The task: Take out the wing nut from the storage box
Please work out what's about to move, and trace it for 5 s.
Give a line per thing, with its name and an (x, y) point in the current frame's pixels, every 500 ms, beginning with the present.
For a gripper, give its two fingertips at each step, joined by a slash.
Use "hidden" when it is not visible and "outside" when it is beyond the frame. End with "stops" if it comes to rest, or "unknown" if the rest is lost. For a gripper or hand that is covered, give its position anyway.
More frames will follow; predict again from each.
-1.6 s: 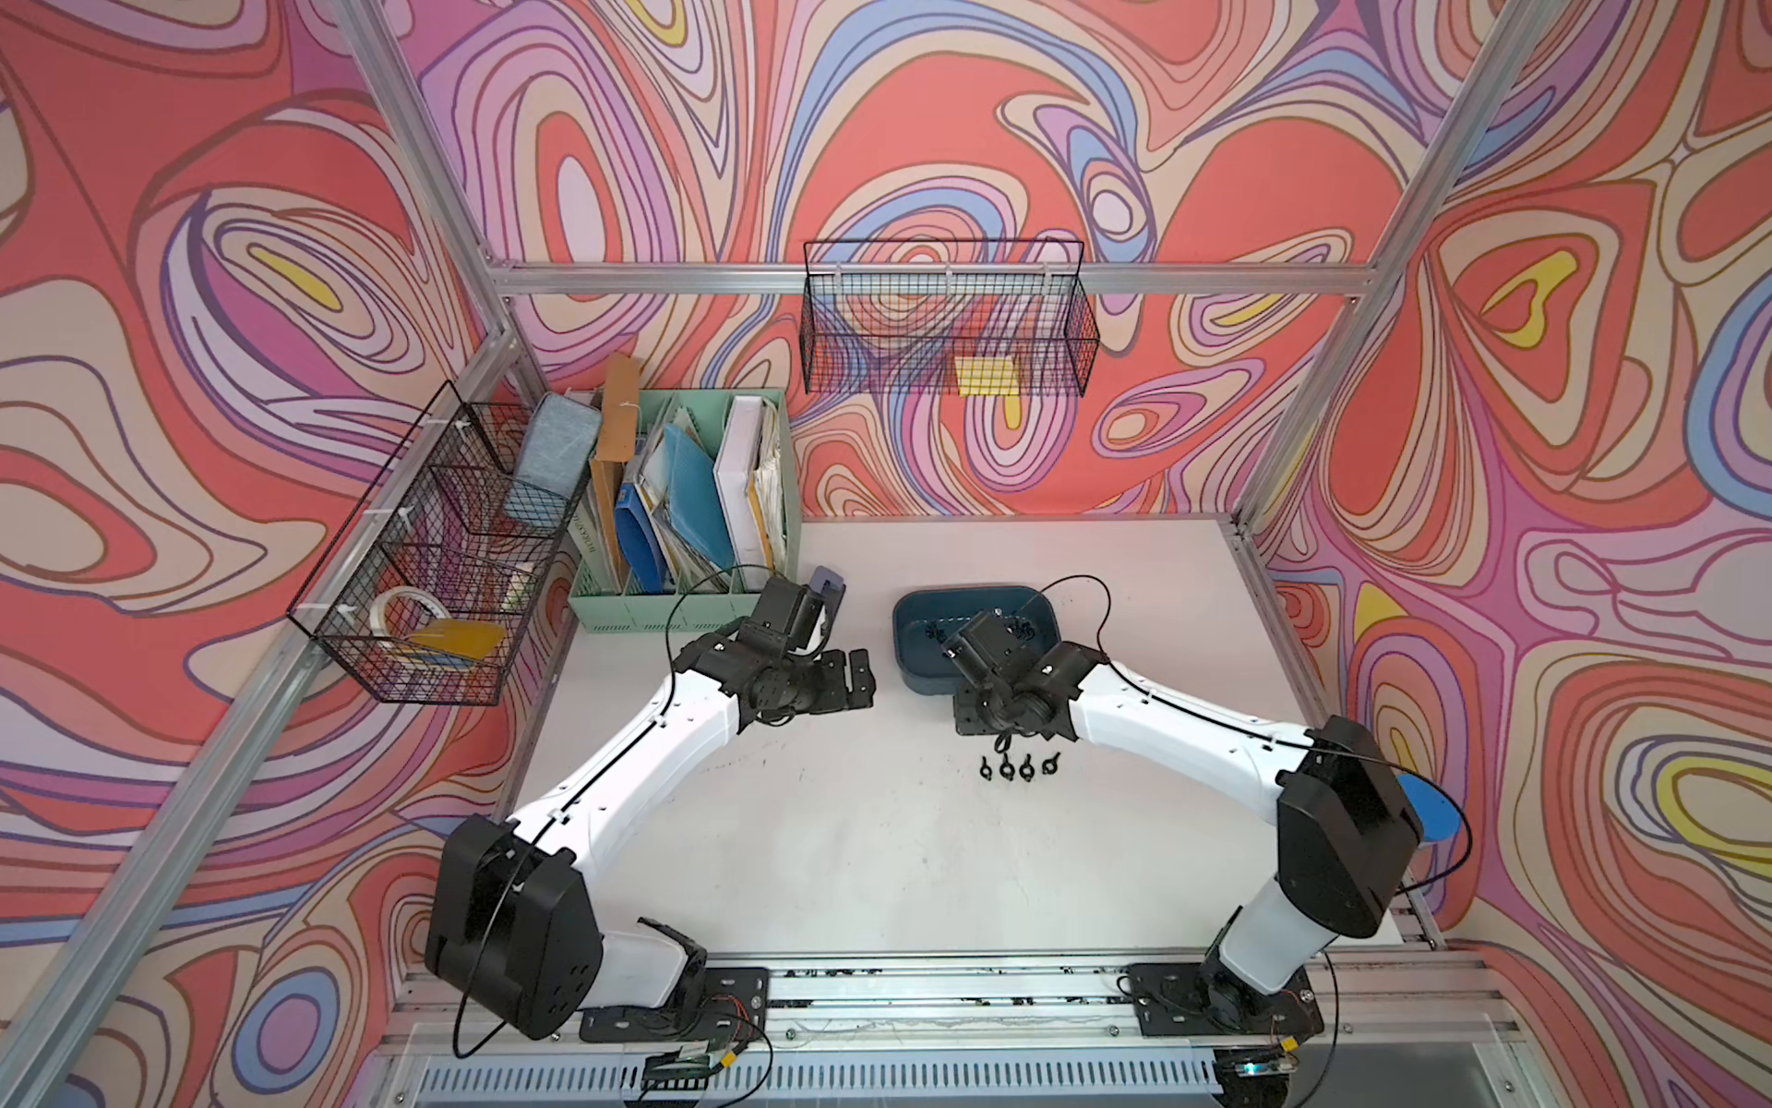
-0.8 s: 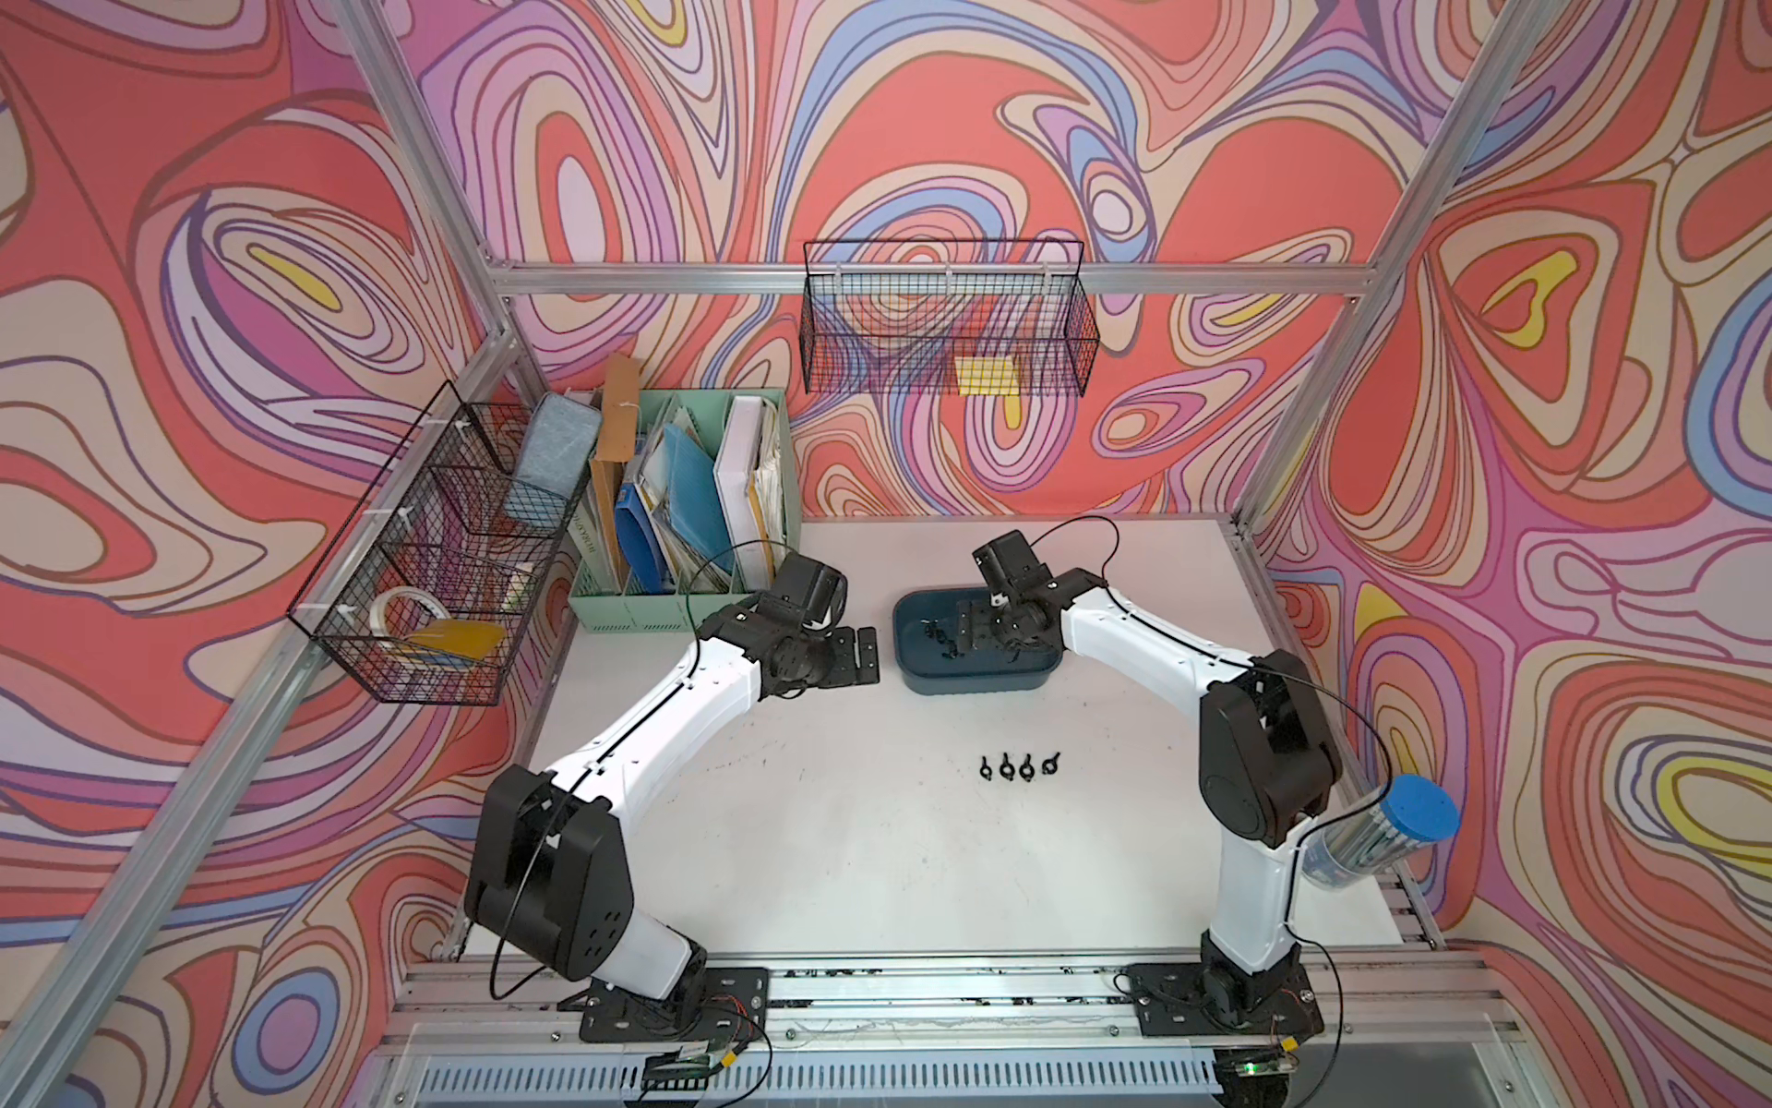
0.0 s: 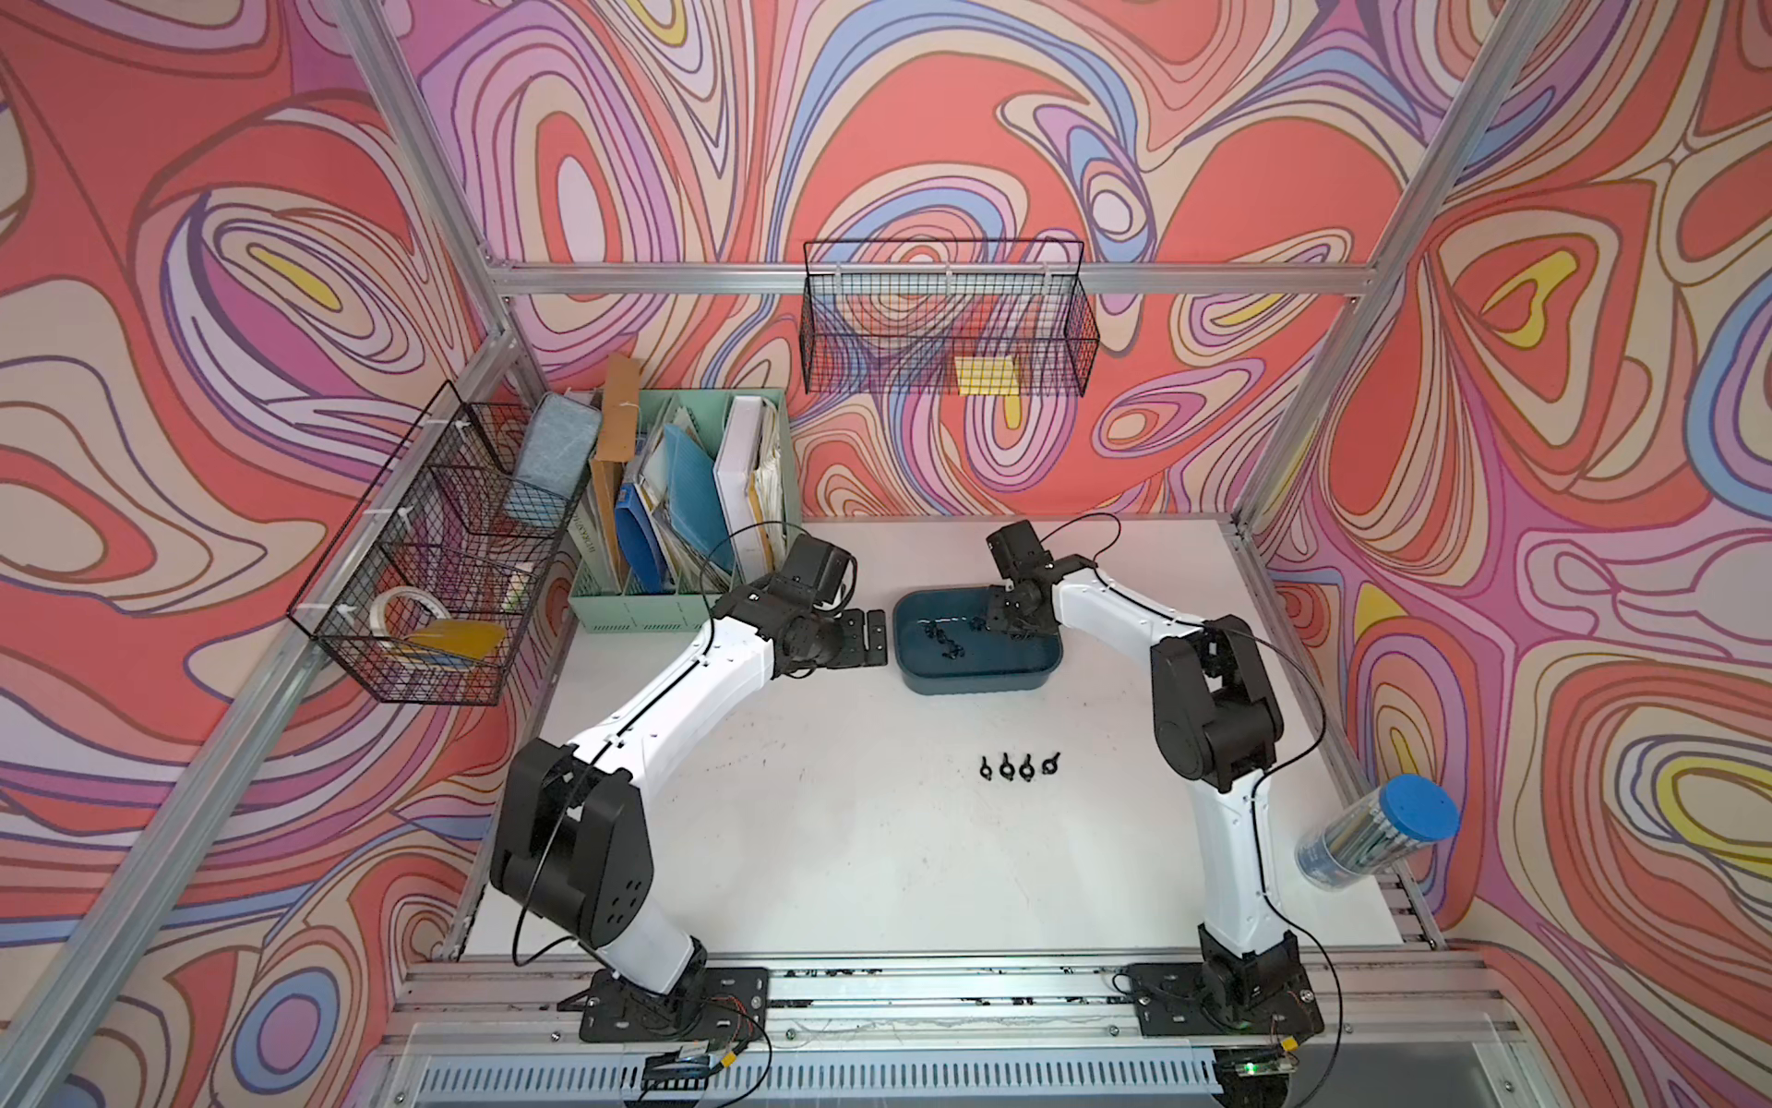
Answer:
black wing nut: (1016, 629) (1016, 629) (1016, 629) (1018, 628) (1016, 634) hidden hidden (966, 776) stops
robot's left gripper: (817, 651)/(883, 645) (815, 651)/(881, 644) (812, 649)/(879, 642) (807, 660)/(874, 652) (800, 678)/(868, 670) (795, 688)/(863, 678) (791, 694)/(859, 683) (790, 696)/(858, 684) (792, 698)/(860, 687) (802, 689)/(869, 677) (809, 679)/(876, 668)
robot's right gripper: (995, 618)/(1025, 621) (1000, 614)/(1020, 615) (1008, 611)/(1011, 611) (1015, 609)/(1018, 609) (1005, 630)/(1007, 631) (980, 708)/(983, 708) (967, 757)/(970, 757) (965, 766)/(967, 766) (961, 761)/(978, 761) (955, 668)/(987, 667) (948, 635)/(968, 634)

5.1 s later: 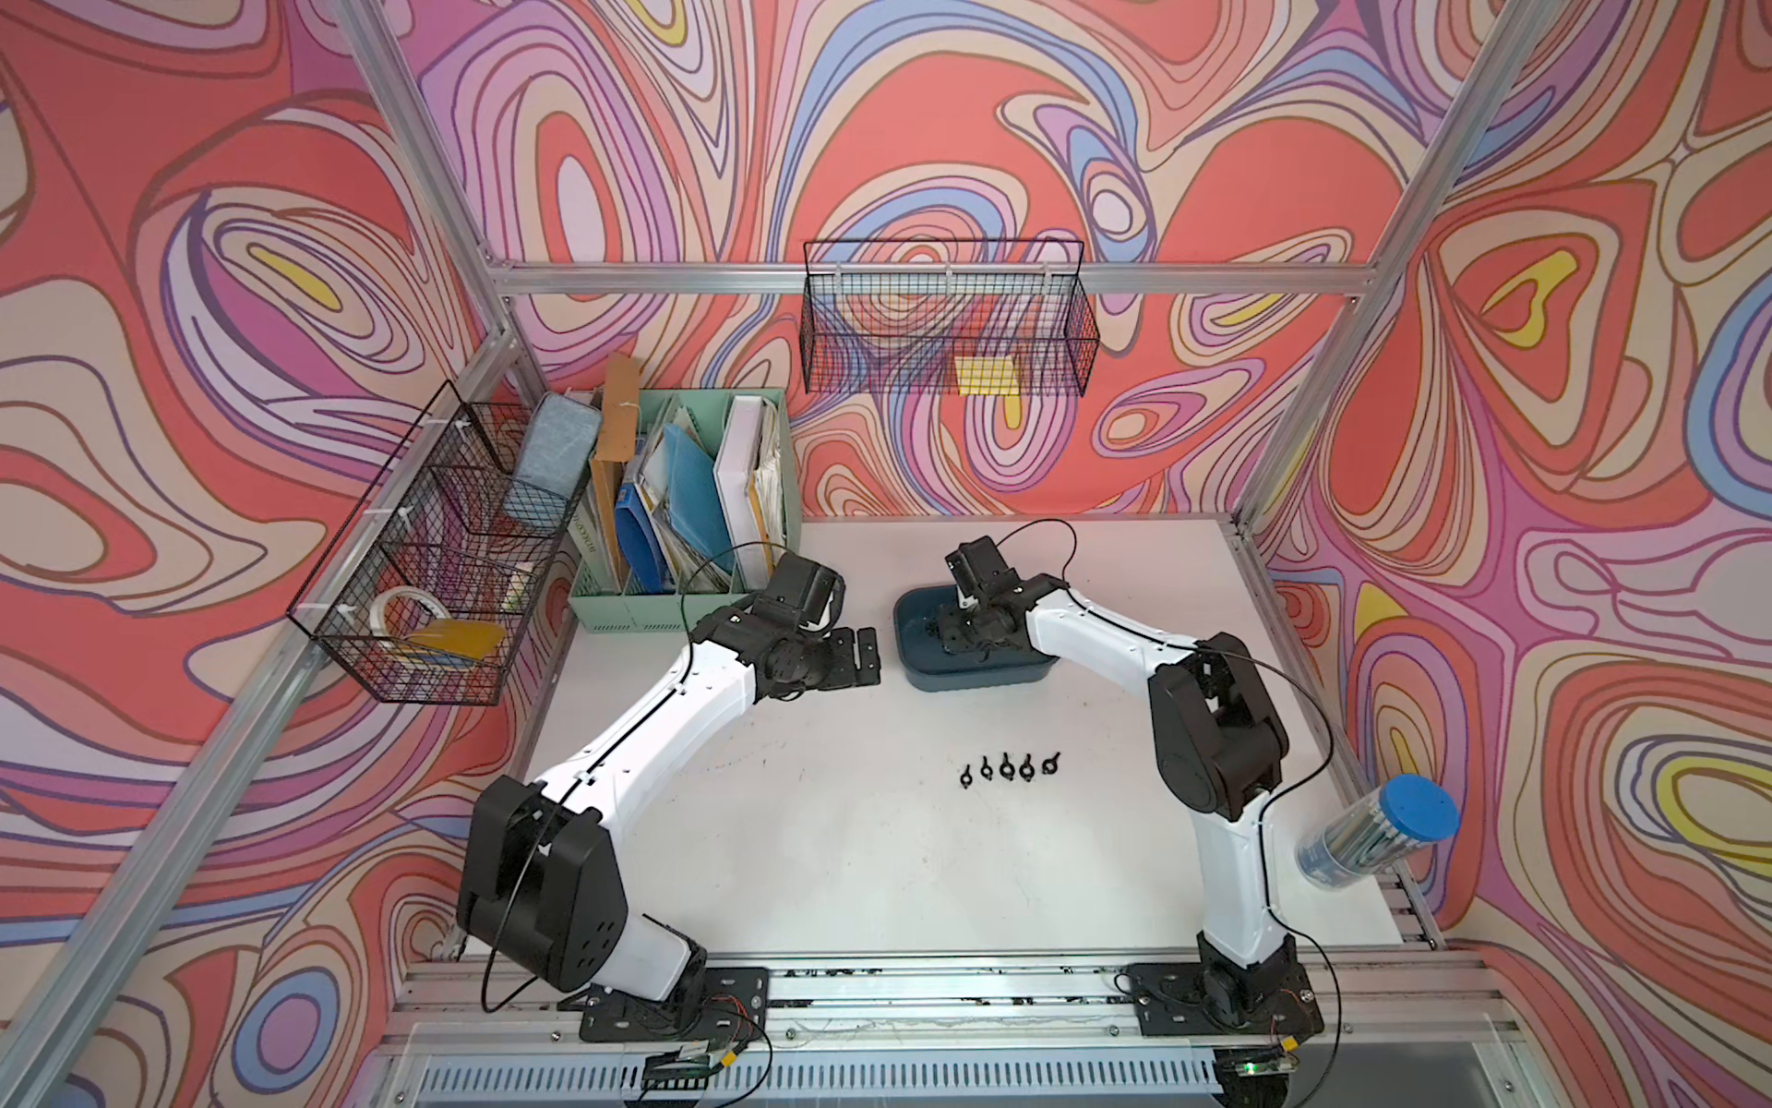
robot's left gripper: (812, 675)/(878, 664) (822, 661)/(888, 652) (828, 661)/(893, 652) (830, 661)/(895, 653) (834, 663)/(897, 653) (889, 644)/(935, 637) (914, 645)/(956, 638) (925, 639)/(955, 634) (942, 644)/(968, 641) stops
robot's right gripper: (948, 633)/(966, 632) (945, 626)/(961, 625) (953, 620)/(969, 620) (973, 617)/(993, 618) (984, 607)/(1012, 608) (978, 605)/(1022, 609) (978, 662)/(1016, 665) (970, 668)/(1010, 672) (992, 630)/(1055, 639) stops

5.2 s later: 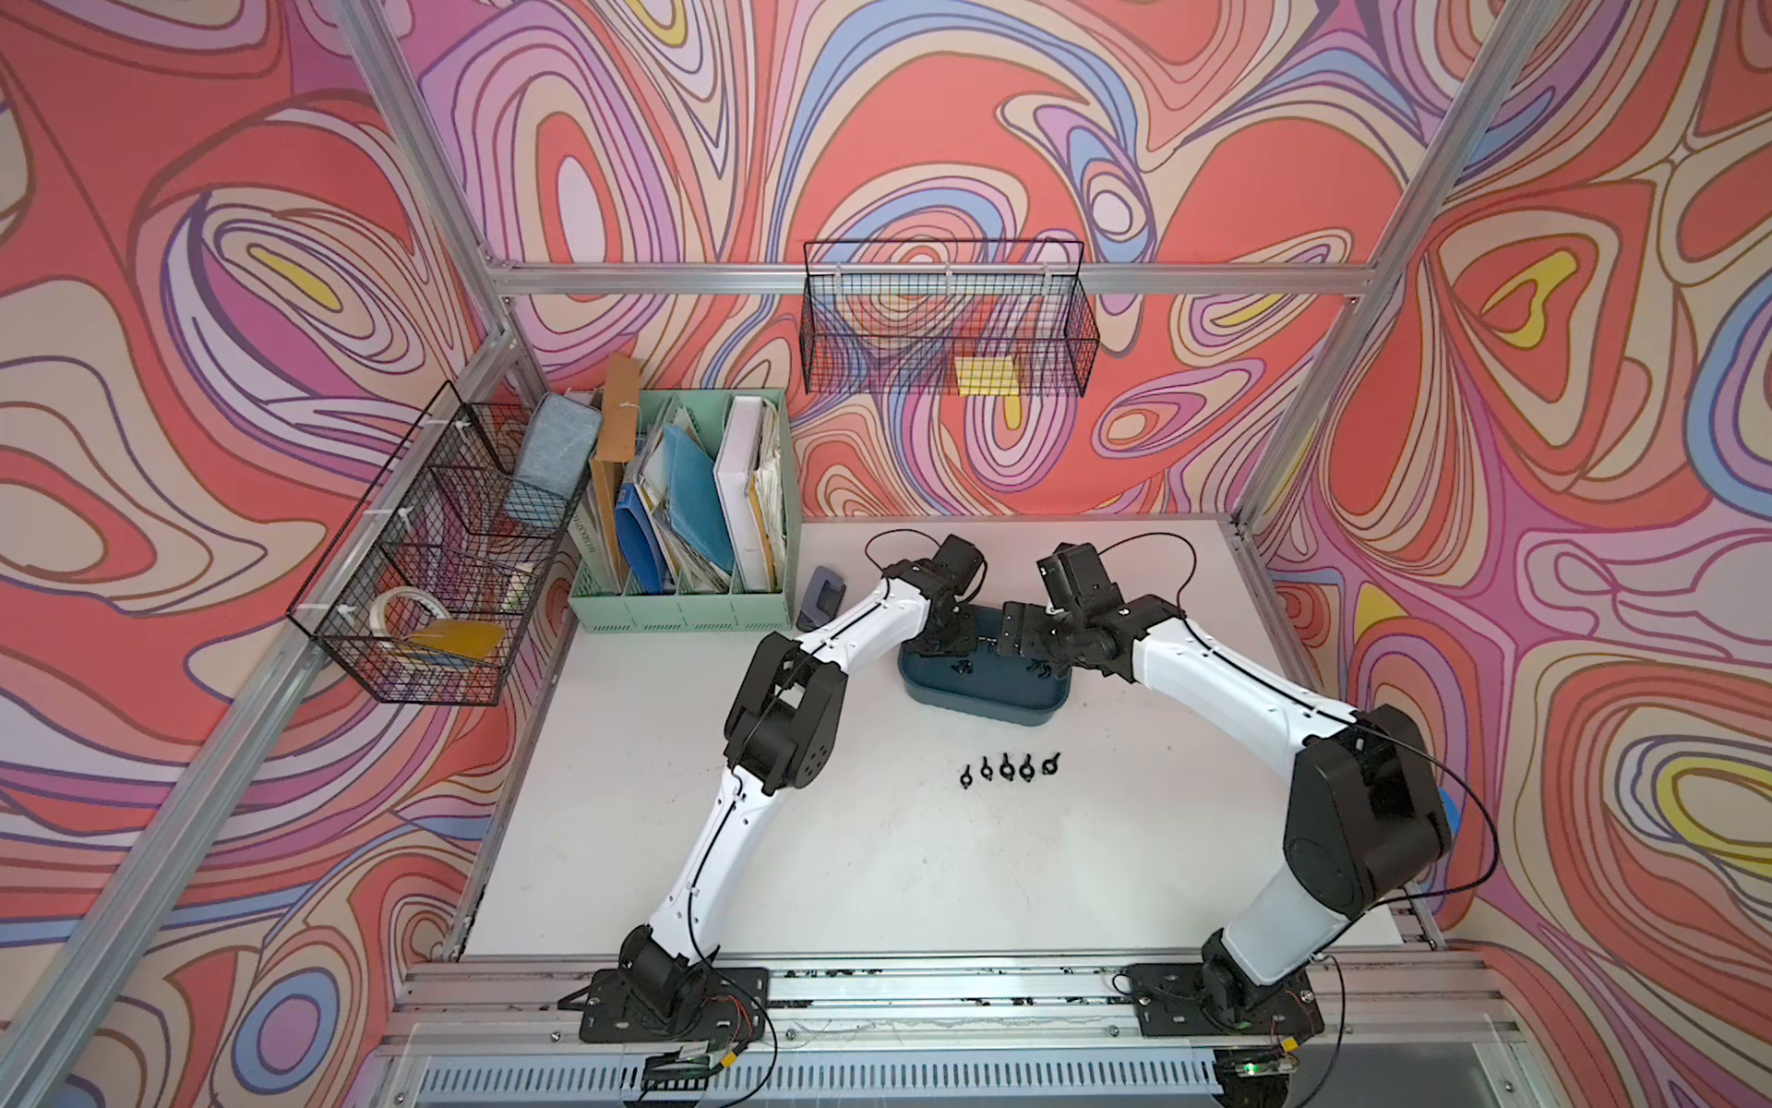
black wing nut: (947, 648) (947, 650) (965, 633) (976, 629) (977, 629) (977, 629) (986, 629) (958, 670) hidden (947, 776) (947, 776)
robot's left gripper: (948, 650)/(963, 649) (955, 650)/(955, 650) (957, 636)/(959, 636) (963, 651)/(965, 650) (972, 647)/(974, 646) (972, 644)/(974, 643) (949, 650)/(971, 645) (847, 655)/(906, 639) (806, 668)/(870, 653) stops
robot's right gripper: (1001, 630)/(1065, 641) (999, 635)/(1063, 646) (986, 627)/(1039, 639) (971, 628)/(988, 634) (968, 627)/(978, 631) (970, 626)/(973, 627) (971, 628)/(973, 629) (949, 679)/(951, 679) (941, 745)/(944, 745) (949, 767)/(952, 767) (943, 766)/(952, 765)

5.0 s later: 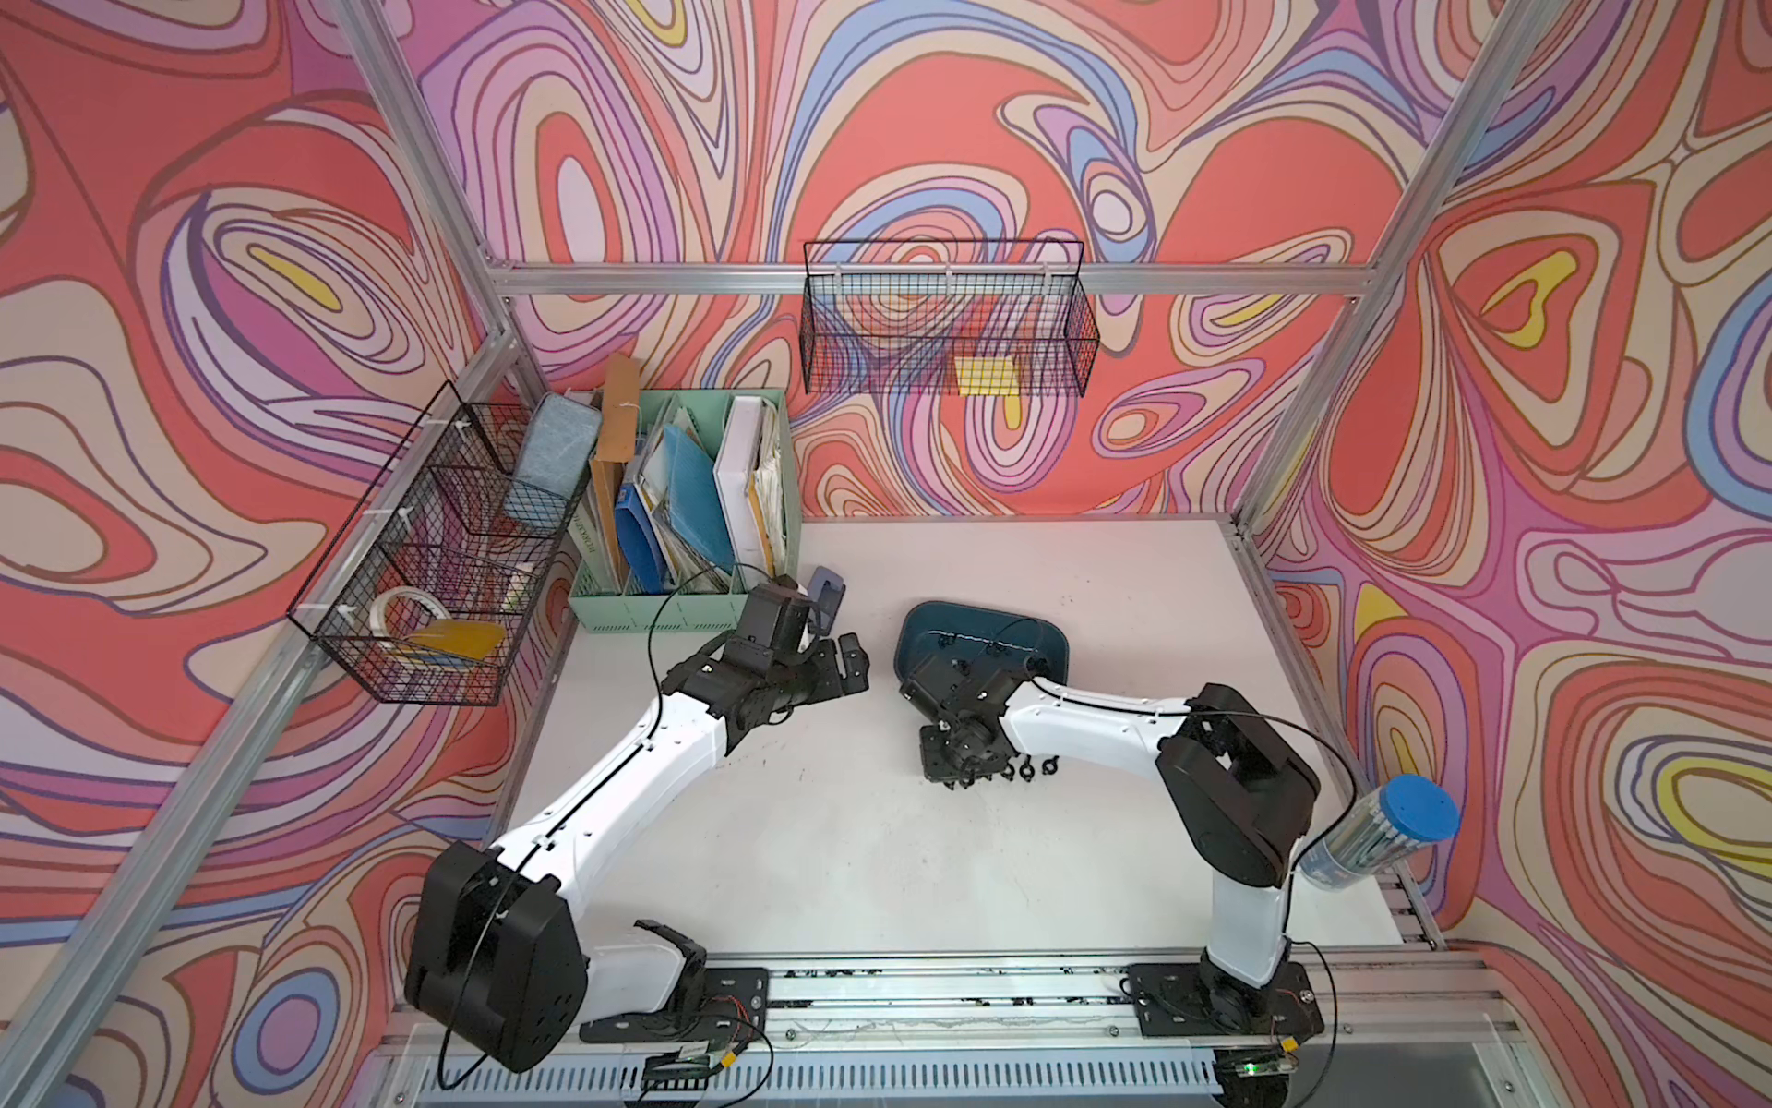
robot's left gripper: (802, 678)/(866, 661) (805, 680)/(867, 666) (843, 651)/(886, 644) (913, 631)/(936, 632) (929, 632)/(946, 634) (946, 639)/(959, 642) (949, 643)/(960, 646) (948, 637)/(959, 639) (947, 626)/(959, 630) (946, 628)/(959, 632) (944, 643)/(959, 647)
robot's right gripper: (943, 766)/(952, 765) (923, 718)/(969, 714) (963, 648)/(1032, 655) (997, 629)/(1062, 645) stops

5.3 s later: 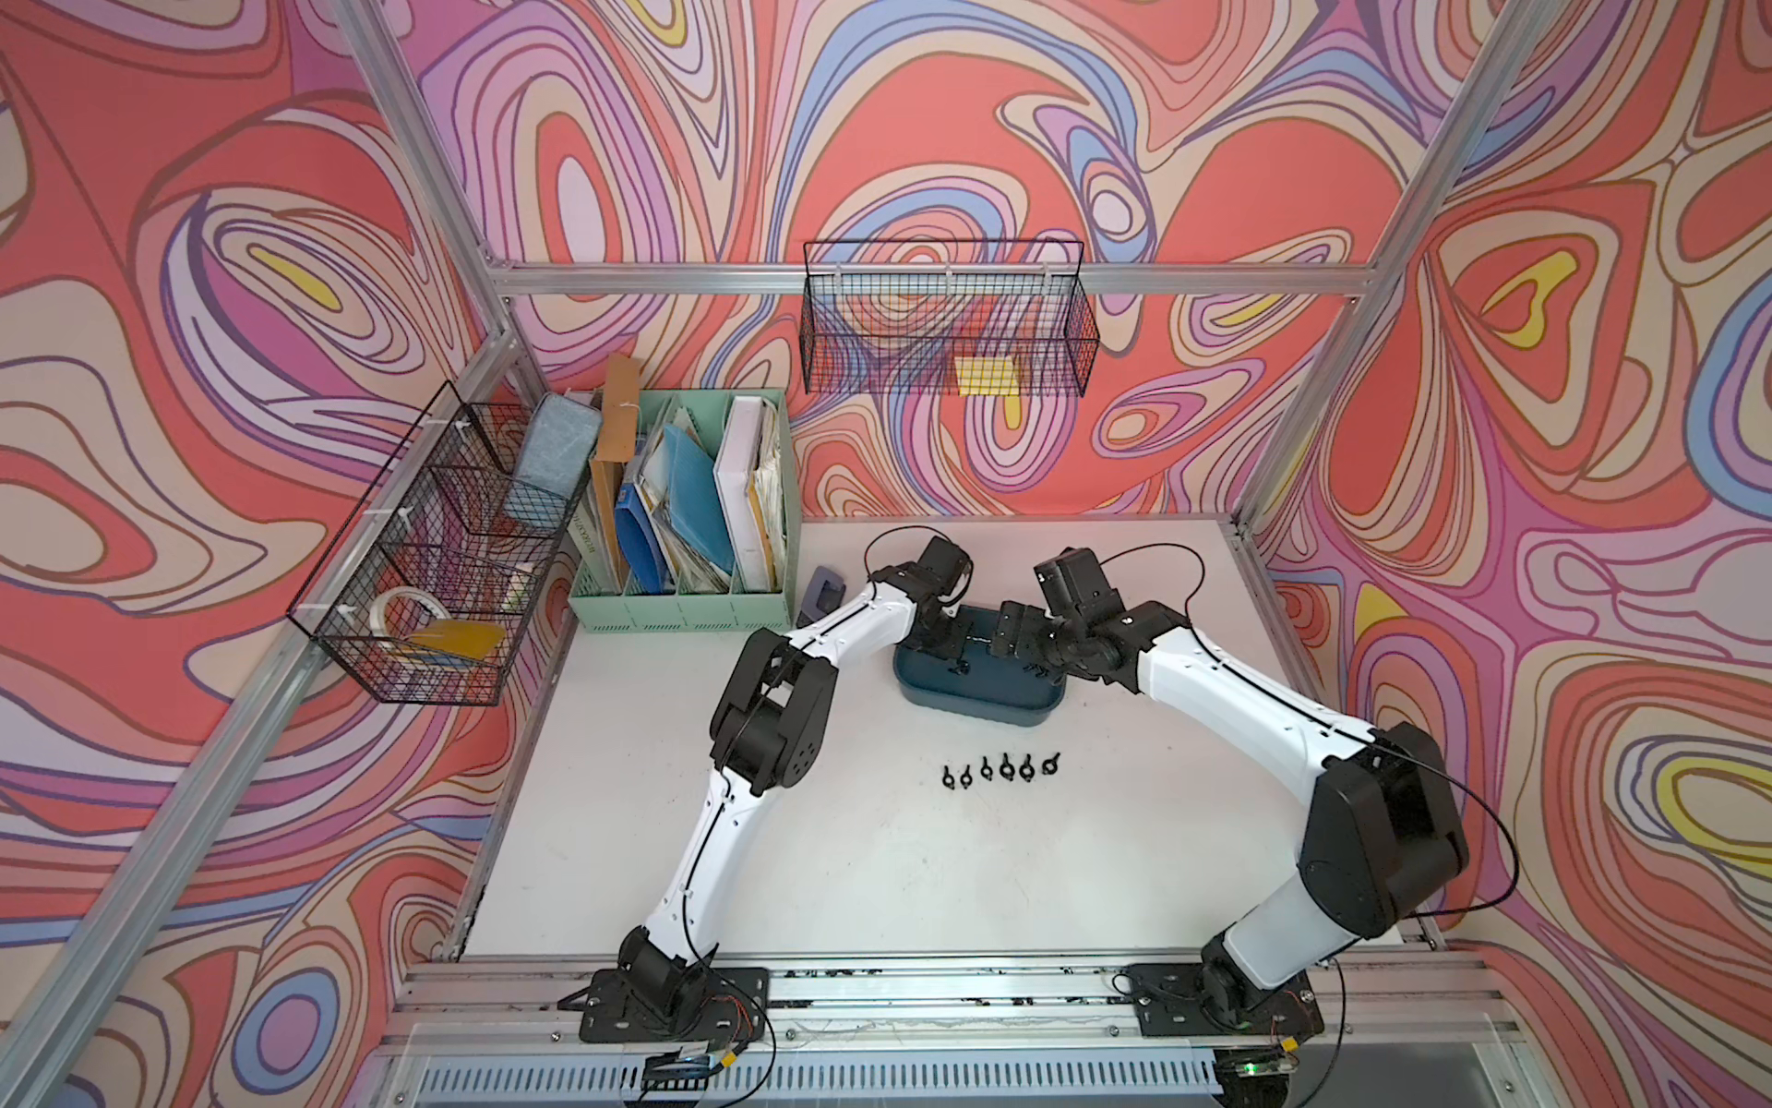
black wing nut: (944, 648) (941, 643) (934, 649) (921, 674) (902, 772) (919, 783) stops
robot's left gripper: (950, 647)/(955, 648) (946, 636)/(948, 636) (945, 624)/(947, 625) (924, 664)/(926, 664) (895, 764)/(897, 765) (915, 789)/(917, 790) (924, 785)/(931, 787) (914, 759)/(933, 766) (918, 636)/(935, 641) stops

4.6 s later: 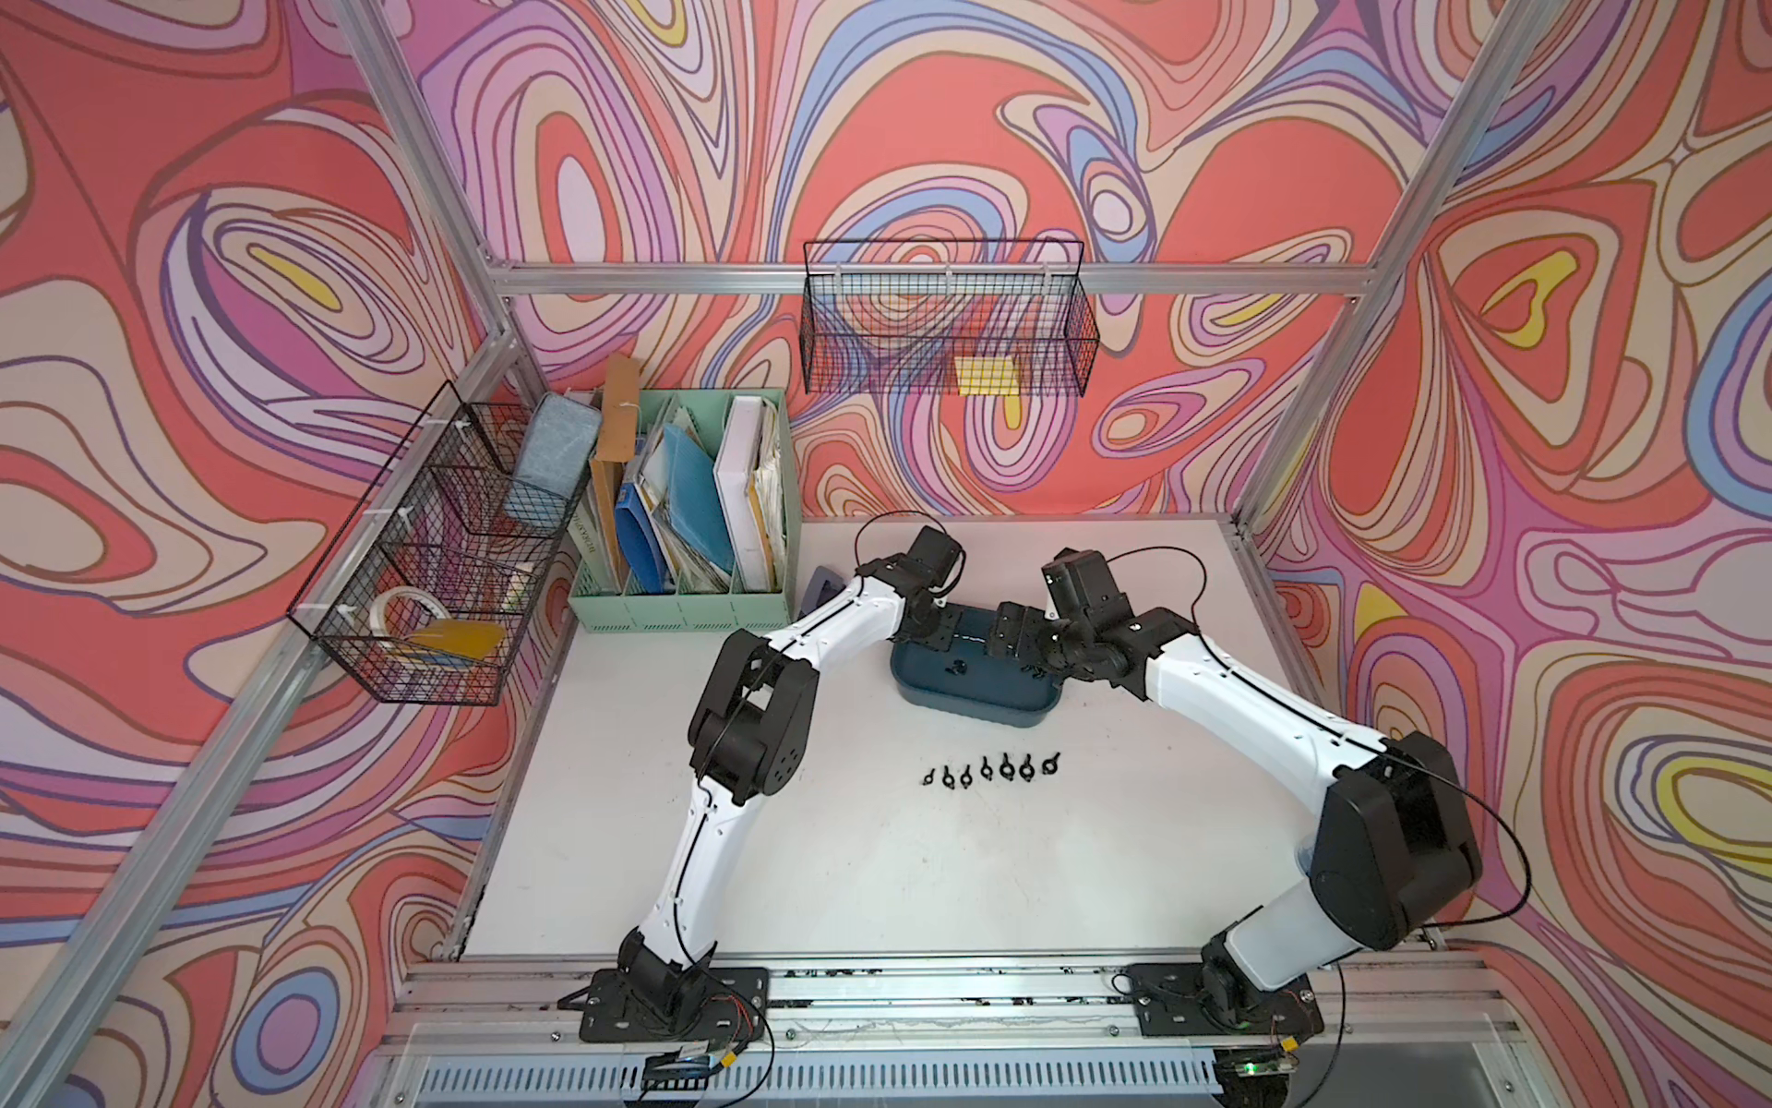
black wing nut: (955, 668) (953, 666) (950, 665) (948, 665) (945, 663) (991, 699) (1062, 754) (1133, 809) (1166, 839) stops
robot's right gripper: (989, 632)/(1050, 650) (989, 627)/(1050, 645) (989, 631)/(1049, 648) (989, 632)/(1050, 650) (988, 634)/(1049, 652) (984, 630)/(1044, 648) (968, 618)/(990, 629) (961, 632)/(981, 643) (976, 636)/(1011, 654) (1057, 671)/(1099, 692) (1141, 793)/(1181, 819)

